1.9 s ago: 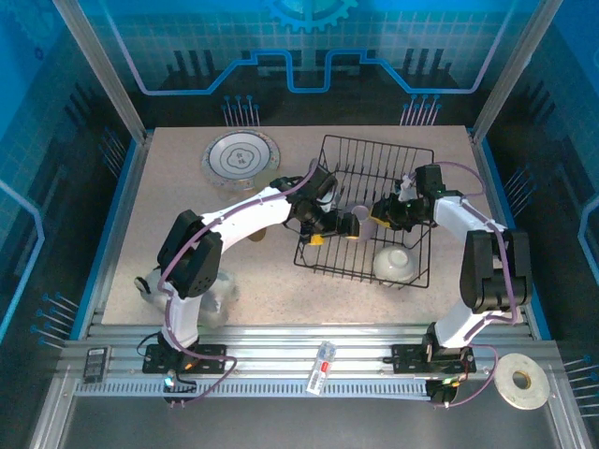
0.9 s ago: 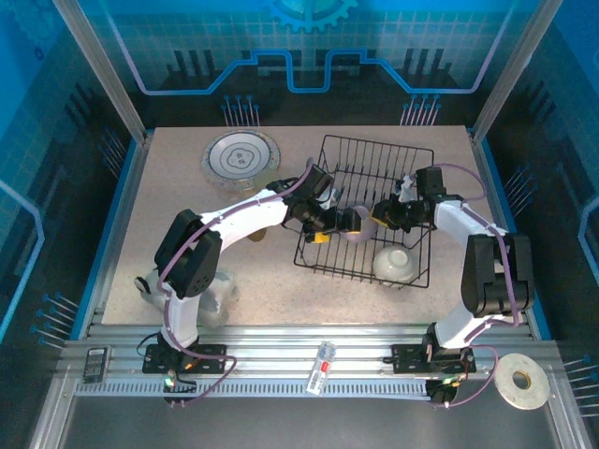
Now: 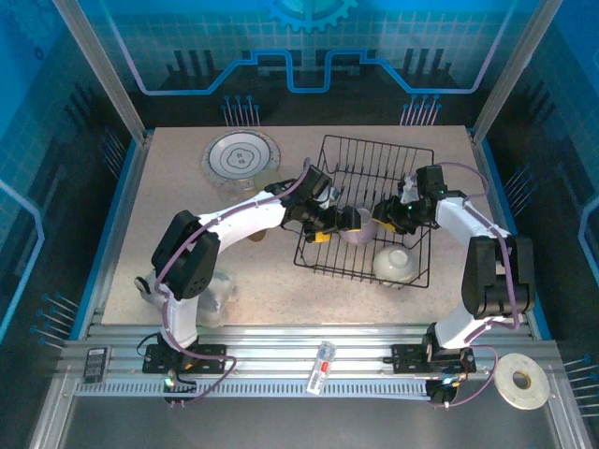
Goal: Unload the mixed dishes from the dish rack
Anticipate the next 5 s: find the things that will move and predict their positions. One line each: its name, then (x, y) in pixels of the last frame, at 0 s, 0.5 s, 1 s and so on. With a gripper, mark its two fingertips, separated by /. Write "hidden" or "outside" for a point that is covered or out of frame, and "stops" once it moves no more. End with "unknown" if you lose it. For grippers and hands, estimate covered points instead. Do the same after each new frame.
robot's right gripper: (373, 218)/(382, 225) (376, 225)/(389, 234) (370, 222)/(390, 232) (361, 221)/(381, 230) (358, 225)/(375, 232) (360, 225)/(370, 232) (363, 225)/(370, 230) (364, 225)/(369, 230) (364, 225)/(369, 229) (369, 238)/(372, 240) (373, 236)/(377, 239)

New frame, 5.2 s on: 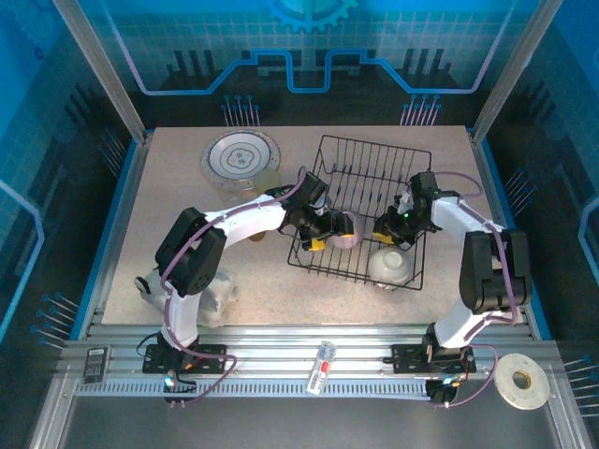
purple bowl: (346, 230) (345, 231) (344, 231) (343, 230) (341, 228) (340, 226) (340, 224) (340, 224) (342, 222) (344, 219) (346, 217)
robot's left gripper: (324, 245)/(349, 236) (325, 242)/(349, 232) (324, 239)/(348, 229) (324, 237)/(348, 225) (325, 234)/(350, 222) (322, 235)/(348, 224) (320, 240)/(346, 230) (326, 237)/(349, 223) (330, 233)/(348, 222) (334, 230)/(348, 220) (338, 227)/(347, 219)
robot's right gripper: (373, 234)/(379, 237) (371, 223)/(379, 229) (351, 218)/(364, 225) (352, 220)/(360, 225) (356, 220)/(361, 224) (355, 219)/(360, 223) (354, 219)/(359, 223) (354, 219)/(358, 223) (356, 216)/(360, 220) (359, 215)/(363, 219) (362, 214)/(367, 218)

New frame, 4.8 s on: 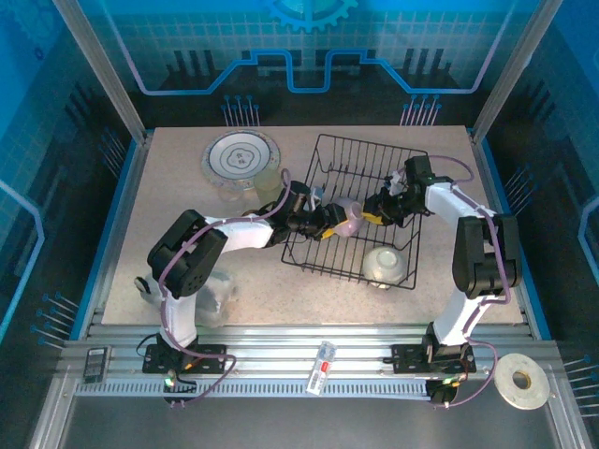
purple bowl: (345, 217) (347, 216) (349, 216) (349, 217) (348, 217) (346, 219) (346, 220) (346, 225) (342, 226) (338, 226) (327, 218)
robot's left gripper: (337, 228)/(347, 220) (339, 226)/(347, 219) (340, 227)/(347, 220) (341, 226)/(347, 220) (341, 227)/(348, 220) (339, 226)/(349, 216) (343, 223)/(350, 214) (349, 217)/(351, 215) stops
robot's right gripper: (361, 215)/(366, 219) (362, 213)/(367, 217) (364, 214)/(368, 218) (364, 214)/(369, 218) (364, 215)/(369, 220) (363, 221)/(368, 227) (362, 224)/(367, 230) stops

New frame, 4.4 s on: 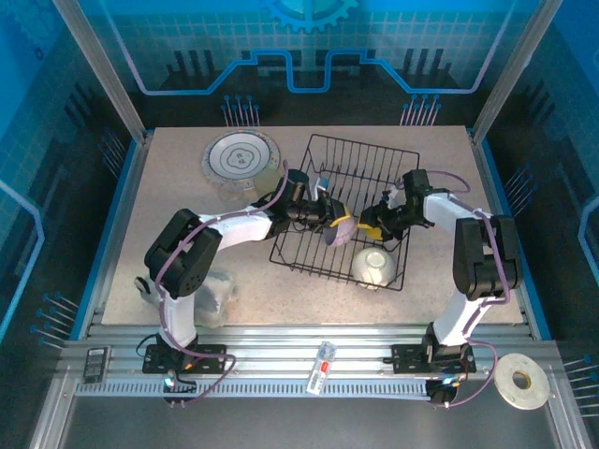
purple bowl: (340, 227) (329, 219) (319, 211) (301, 209) (249, 227) (213, 229) (206, 209) (202, 205) (199, 215) (203, 218) (206, 216)
robot's left gripper: (348, 216)/(349, 215) (346, 215)/(347, 214) (341, 210)/(343, 209) (316, 195)/(317, 194) (258, 215)/(260, 215) (227, 218)/(229, 217) (221, 196)/(222, 195) (217, 194)/(219, 193) (215, 203)/(217, 202) (216, 209)/(221, 206) (212, 210)/(226, 200)
robot's right gripper: (358, 226)/(365, 233) (358, 226)/(366, 234) (358, 226)/(367, 235) (360, 220)/(369, 229) (363, 219)/(373, 229) (364, 223)/(374, 233) (369, 231)/(381, 241) (373, 234)/(385, 245) (370, 240)/(382, 252) stops

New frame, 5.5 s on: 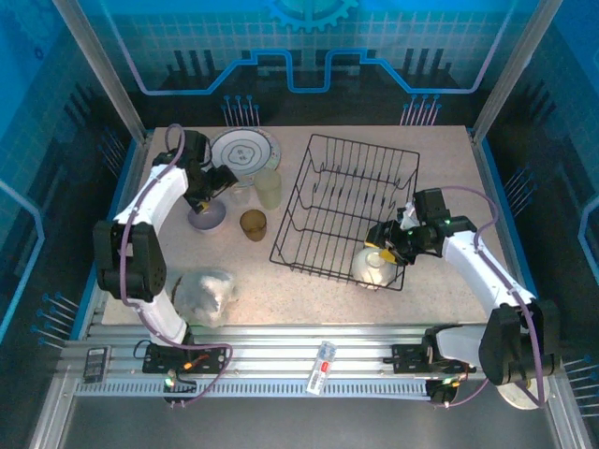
white bowl: (373, 268) (373, 268) (373, 268) (373, 268) (373, 268) (372, 268) (347, 254) (340, 251) (338, 249) (334, 248) (331, 247)
robot's left gripper: (208, 204)/(231, 186) (214, 185)/(240, 165) (246, 196)/(276, 183) (269, 233)/(298, 229) (274, 237)/(293, 236) (283, 240)/(291, 239) (288, 242)/(292, 241) (290, 242)/(295, 242) stops
robot's right gripper: (367, 242)/(380, 254) (365, 243)/(378, 254) (364, 243)/(377, 254) (365, 243)/(379, 254) (371, 251)/(387, 261) (369, 256)/(384, 262) (351, 242)/(363, 247) (343, 232)/(358, 238) (343, 237)/(360, 243) (344, 240)/(355, 244) (344, 239)/(350, 243)

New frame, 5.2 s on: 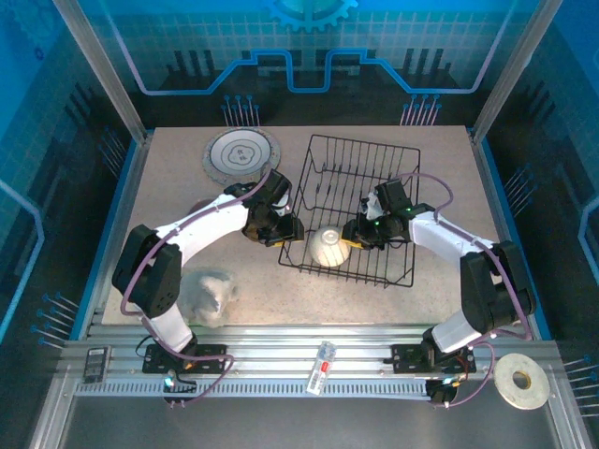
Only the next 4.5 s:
robot's left gripper: (285, 243)/(300, 240) (284, 237)/(305, 233) (285, 234)/(310, 230) (286, 233)/(315, 229) (286, 236)/(314, 232) (289, 236)/(314, 231) (286, 237)/(314, 232) (297, 218)/(326, 214) (301, 231)/(329, 227) (307, 234)/(332, 230)
robot's right gripper: (343, 239)/(348, 242) (343, 239)/(347, 241) (342, 238)/(346, 241) (344, 240)/(347, 242) (350, 240)/(364, 247) (333, 238)/(355, 246) (331, 242)/(350, 247) (337, 241)/(346, 246) (342, 240)/(349, 245) (348, 239)/(353, 243)

